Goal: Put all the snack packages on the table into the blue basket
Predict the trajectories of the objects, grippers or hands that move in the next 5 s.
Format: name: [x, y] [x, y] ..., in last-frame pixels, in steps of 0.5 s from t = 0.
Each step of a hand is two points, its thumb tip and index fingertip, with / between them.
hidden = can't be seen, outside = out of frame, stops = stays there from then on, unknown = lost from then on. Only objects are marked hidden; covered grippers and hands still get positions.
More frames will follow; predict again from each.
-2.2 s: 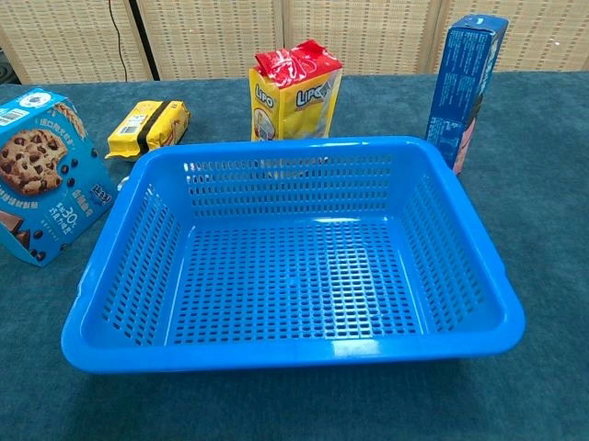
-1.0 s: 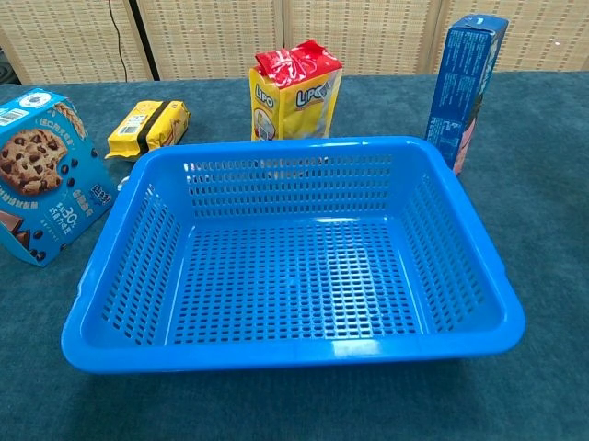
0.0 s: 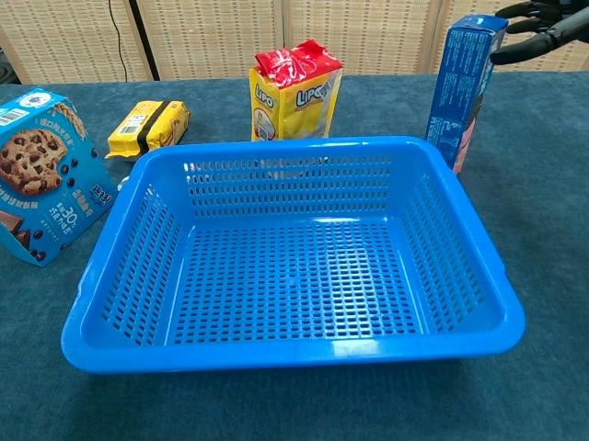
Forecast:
blue plastic basket: [293, 254] [293, 254] [293, 254] [293, 254] [293, 254] [293, 254] [307, 237] [302, 255] stops
blue and pink Oreo box: [463, 96] [459, 97] [466, 97] [470, 39] [416, 32] [399, 147] [373, 228] [339, 261] [332, 275] stops
right robot hand: [491, 58]/[494, 14] [443, 74]/[449, 5] [448, 42]/[459, 7] outside outside [352, 84]/[337, 33] [342, 178]/[309, 106] [363, 150]/[323, 39] [388, 97]/[366, 0] outside outside

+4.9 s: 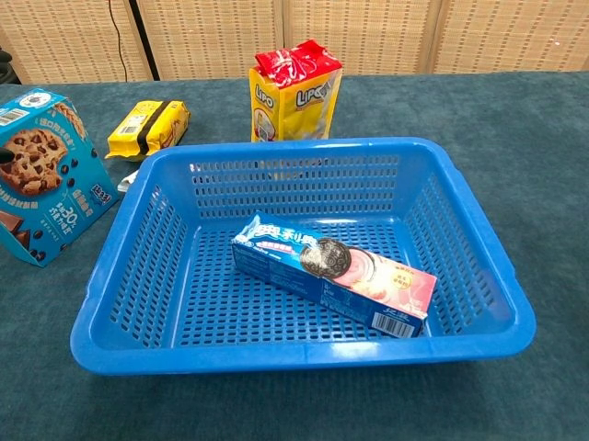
blue plastic basket: [302, 255] [302, 255] [302, 255] [302, 255] [302, 255] [302, 255] [291, 261] stops
light blue chocolate chip cookie box: [42, 176] [37, 175] [28, 100] [95, 80] [186, 163] [189, 255] [187, 280] [200, 285] stops
left robot hand: [13, 156]/[11, 57] [26, 148]/[29, 97] [0, 101]/[4, 44] outside [173, 116]/[222, 54] [190, 237]/[267, 165] [129, 201]/[170, 112] [66, 109]/[67, 4] [85, 121]/[121, 28] [134, 138]/[160, 68] [154, 153]/[178, 96]

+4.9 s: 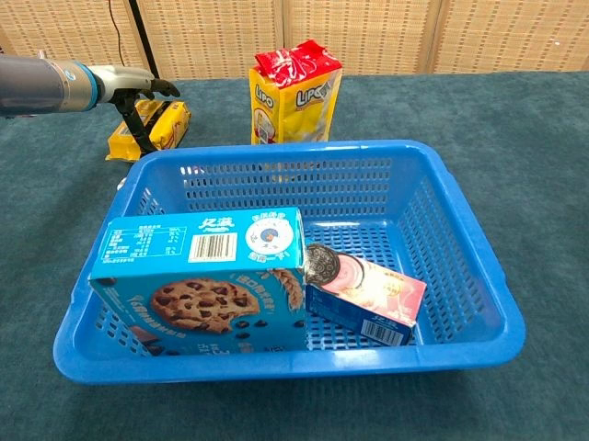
yellow cracker pack with black stripe: [150, 130] [148, 130] [141, 105] [174, 85] [209, 136] [244, 200] [257, 217] stops
small white snack packet: [162, 175] [162, 175] [162, 175] [162, 175] [162, 175] [162, 175] [162, 175] [162, 175] [162, 175] [160, 170] [159, 142]
left robot hand: [154, 155]/[179, 95] [156, 146]/[171, 103] [149, 120]/[165, 74] [166, 110]/[211, 40] [183, 168]/[265, 80] [169, 159]/[253, 49] [117, 153]/[179, 55] [116, 194]/[176, 123] [134, 197]/[200, 146] [144, 184]/[195, 150] [154, 159]/[192, 119]

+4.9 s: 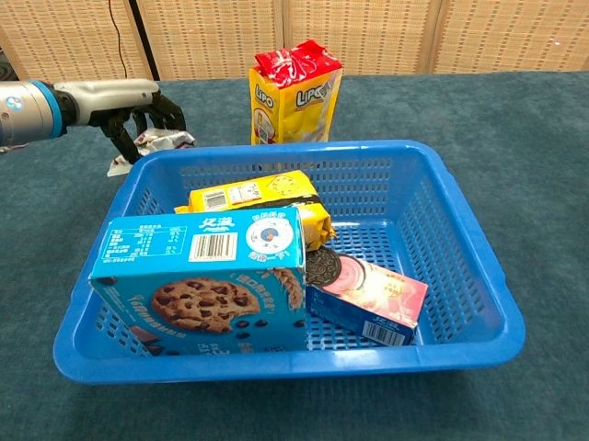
small white snack packet: [153, 152] [185, 98] [248, 169] stops
yellow and red Lipo bag: [294, 108] [294, 108] [294, 108] [294, 108] [294, 108] [294, 108] [294, 108] [294, 109] [304, 64] [385, 28] [457, 51]
left robot hand: [145, 168]/[183, 131] [188, 121]/[225, 70] [207, 205]/[299, 102] [87, 111]/[101, 0] outside outside outside outside outside outside outside
right robot hand: outside outside outside outside [490, 41]/[479, 0] [410, 73]/[382, 0] [337, 96]/[284, 20] [302, 112]/[263, 49] [303, 59]/[277, 11] outside [532, 0]/[451, 0]

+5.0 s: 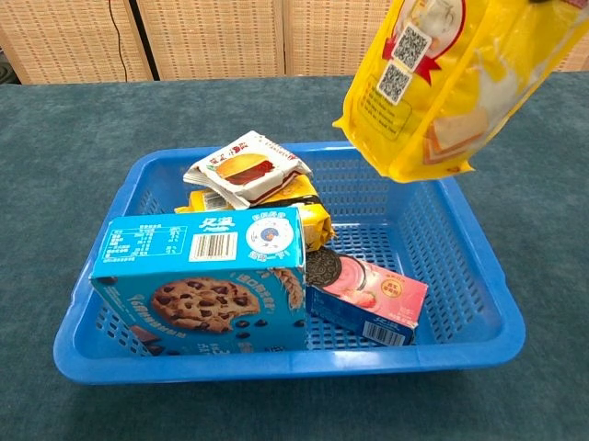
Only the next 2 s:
yellow cracker pack with black stripe: [257, 217] [257, 217] [247, 219] [243, 219] [240, 220]
small white snack packet: [248, 169] [248, 169] [240, 173] stops
yellow and red Lipo bag: [457, 51] [422, 124] [388, 179] [389, 183] [389, 185]
right robot hand: [532, 0]/[451, 0] [445, 116]/[383, 20] [421, 141]/[310, 14] outside outside

